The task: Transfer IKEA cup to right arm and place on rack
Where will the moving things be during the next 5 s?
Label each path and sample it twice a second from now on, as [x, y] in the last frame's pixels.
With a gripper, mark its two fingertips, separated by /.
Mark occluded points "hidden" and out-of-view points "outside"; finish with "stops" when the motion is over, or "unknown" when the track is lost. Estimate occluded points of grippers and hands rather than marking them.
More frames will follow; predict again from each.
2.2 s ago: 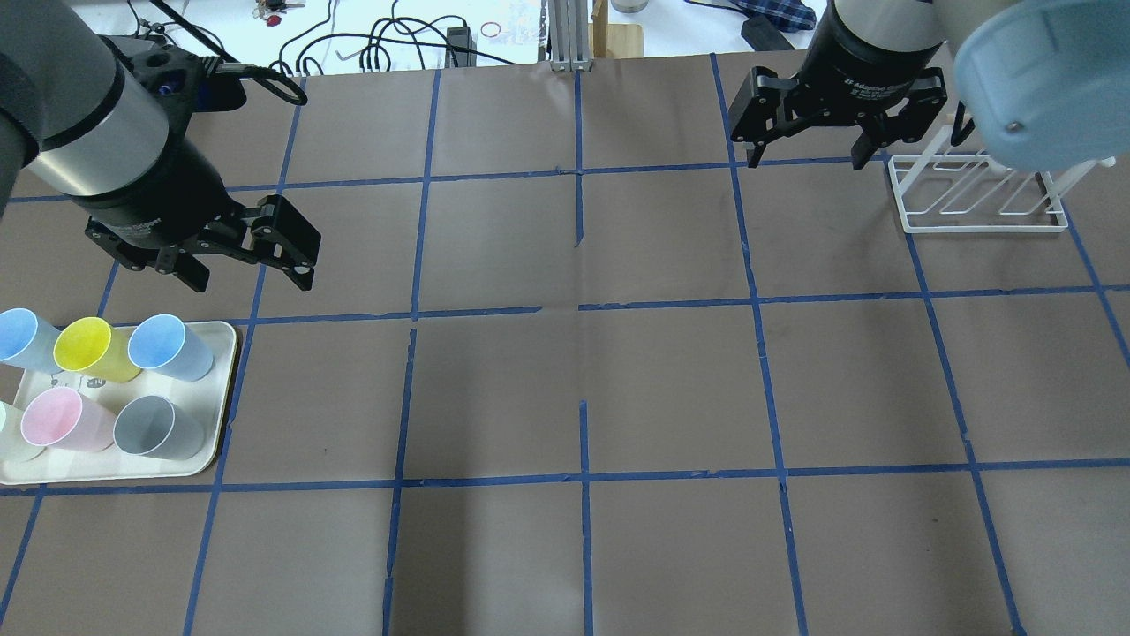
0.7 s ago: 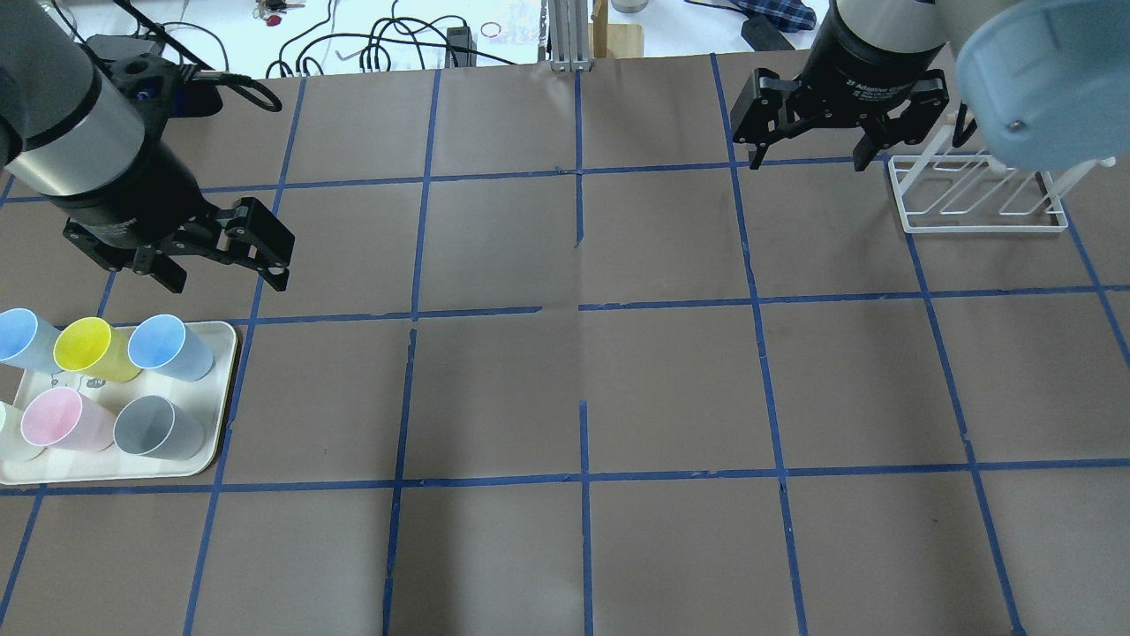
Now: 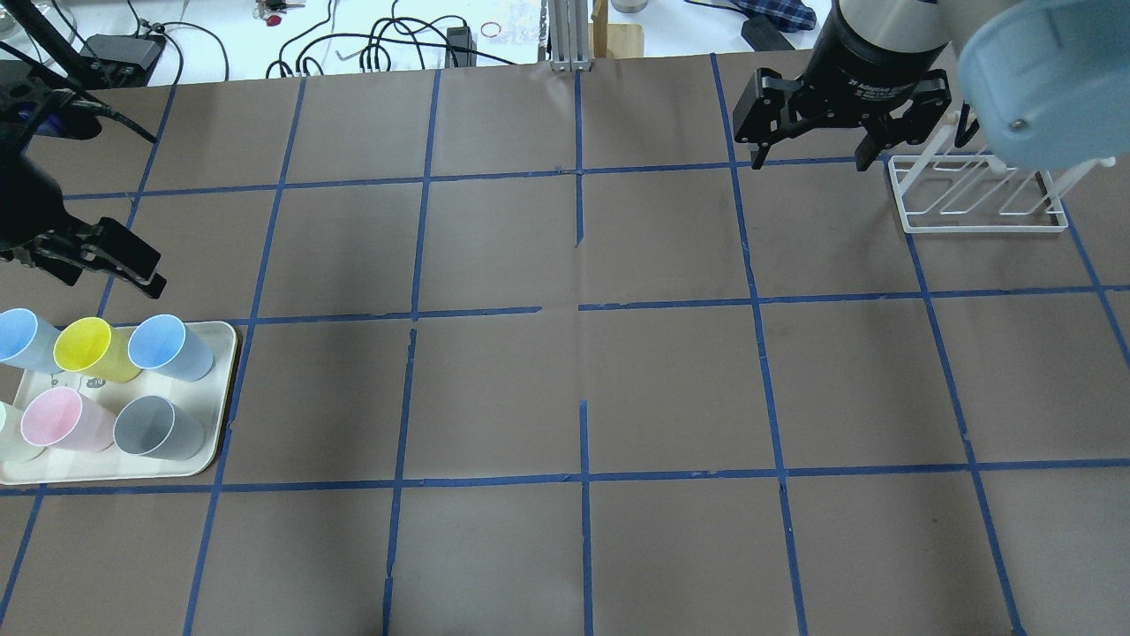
light blue cup: [171, 348] [171, 348] [171, 348] [171, 348] [171, 348] [171, 348] [172, 346] [174, 335] [234, 286] [309, 228] [385, 169]
robot's left gripper: [80, 277]/[158, 289] [54, 280]/[116, 303] [83, 282]/[130, 307] [106, 296]/[141, 317] [121, 308]/[153, 328] [129, 313]/[159, 331] [141, 318]/[163, 332] [154, 321]/[155, 322] [156, 274]/[157, 274] [225, 215]/[226, 215] [339, 187]/[340, 185]
robot's right gripper: [762, 161]/[856, 163] [762, 161]/[857, 163] [762, 161]/[857, 163] [762, 161]/[856, 163] [762, 161]/[857, 163] [763, 161]/[858, 163] [764, 160]/[858, 162] [783, 152]/[878, 154] [849, 142]/[946, 142] [894, 140]/[994, 141] [895, 157]/[984, 178]

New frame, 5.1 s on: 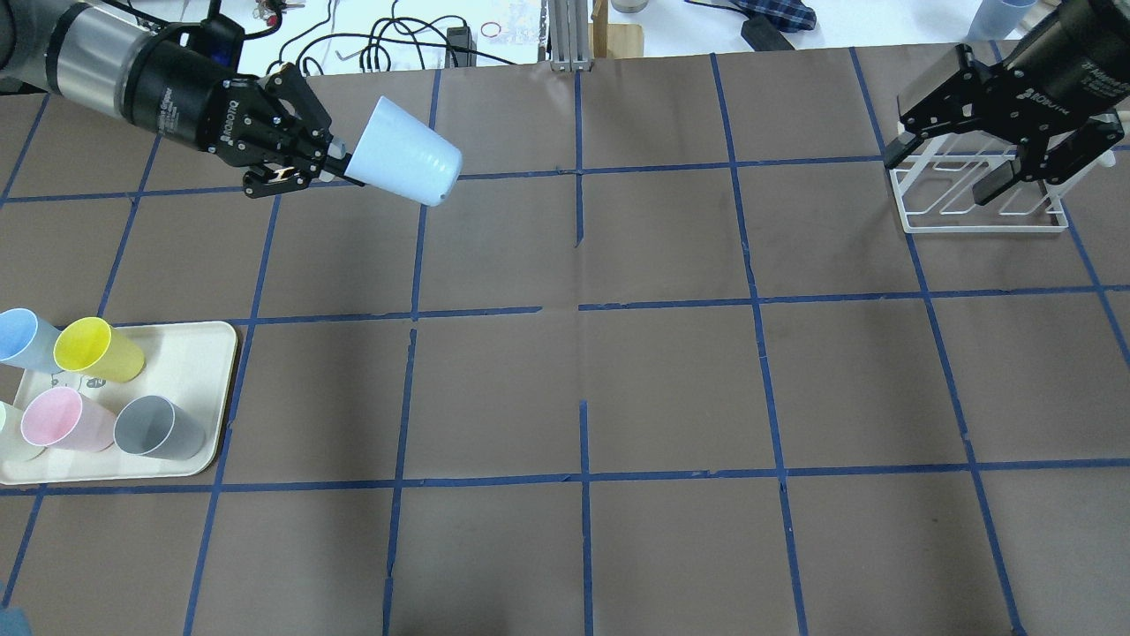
light blue cup: [404, 154] [485, 124] [567, 95] [608, 97] [638, 108] [658, 111] [668, 108] stops
robot's left gripper: [369, 178]/[369, 176] [472, 153]/[473, 151] [546, 134]/[546, 132] [577, 154]/[577, 152] [619, 157]/[619, 155] [630, 158]/[630, 156] [644, 154]/[644, 152] [646, 154]/[645, 151] [646, 149]/[646, 147] [646, 149]/[646, 146] [643, 164]/[638, 124]
robot's right gripper: [889, 162]/[973, 193] [864, 151]/[923, 221] [858, 100]/[891, 196] [842, 56]/[856, 165] [797, 32]/[806, 147] [734, 41]/[746, 150] [712, 47]/[725, 152] [699, 44]/[712, 149] [691, 49]/[704, 153] [673, 69]/[685, 145] [674, 65]/[685, 138]

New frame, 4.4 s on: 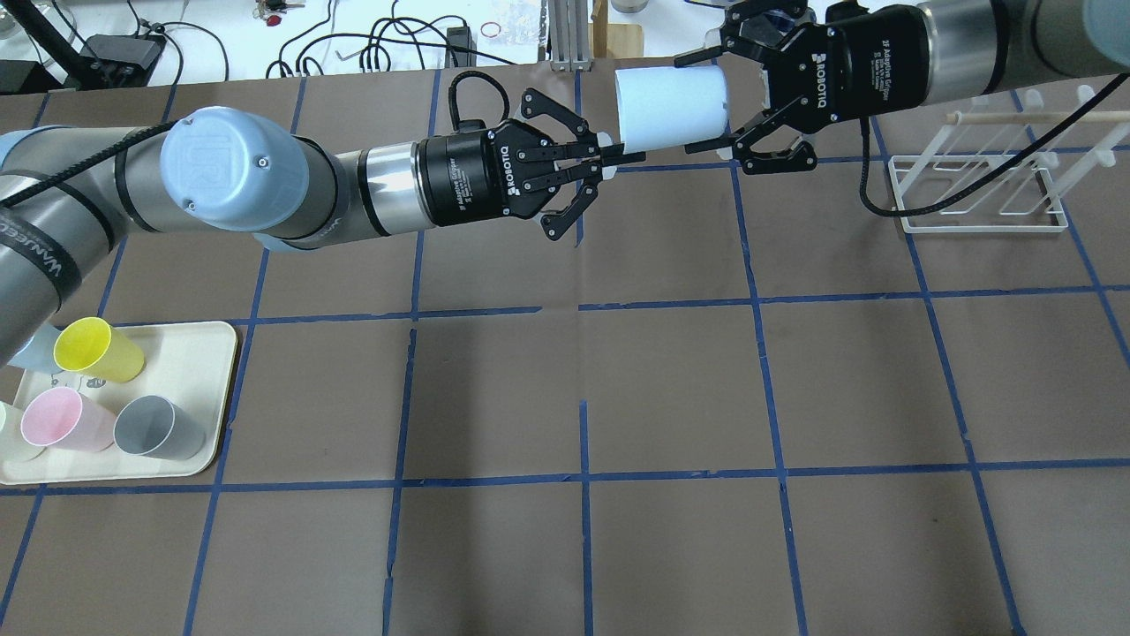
light blue cup: [671, 108] [671, 105] [681, 119] [697, 142] [765, 147] [846, 113] [915, 119] [981, 142] [1010, 155] [1002, 159] [988, 175]
robot's left gripper: [646, 149]/[646, 147] [645, 157]/[642, 132] [583, 182]/[569, 81] [465, 207]/[476, 112] [303, 257]/[367, 207] [199, 255]/[285, 237] [226, 275]/[317, 262] [238, 313]/[329, 303] [231, 308]/[324, 300] [224, 300]/[317, 293] [226, 301]/[318, 294]
robot's right gripper: [674, 69]/[685, 145] [674, 66]/[685, 140] [679, 48]/[688, 122] [689, 96]/[716, 151] [747, 125]/[793, 146] [826, 96]/[879, 98] [906, 86]/[960, 79] [986, 125]/[1039, 113] [993, 145]/[1044, 133] [985, 147]/[1035, 135] [969, 150]/[1033, 134]

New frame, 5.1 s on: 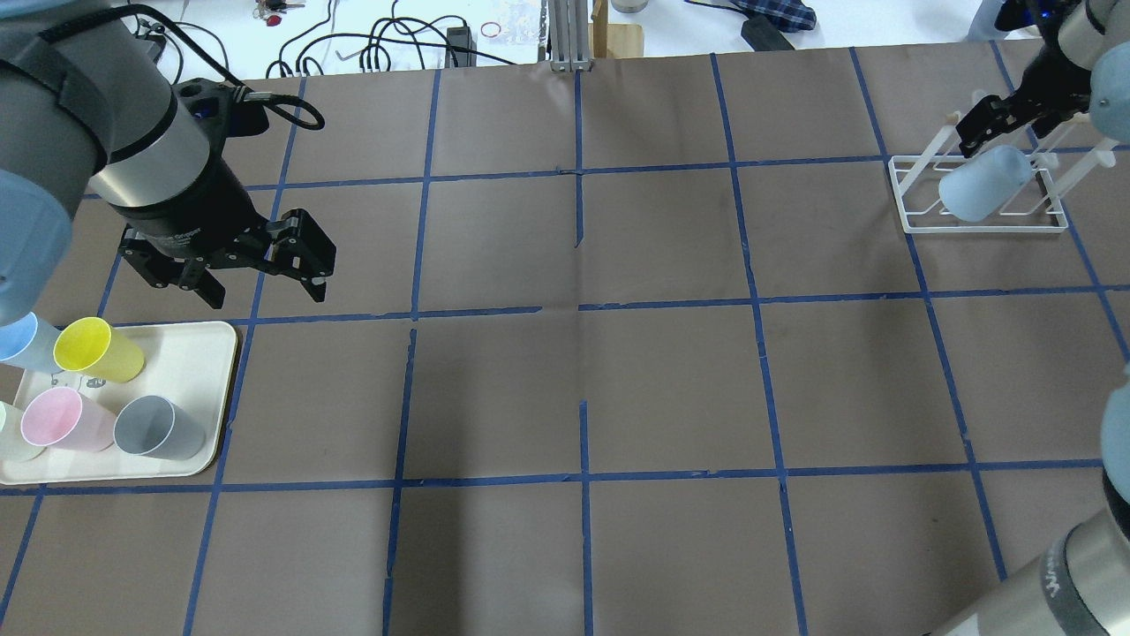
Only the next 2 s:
robot's right gripper: [968, 149]/[1035, 131] [976, 138]/[1049, 119] [920, 138]/[1006, 116] [800, 156]/[895, 138] [769, 166]/[863, 150]

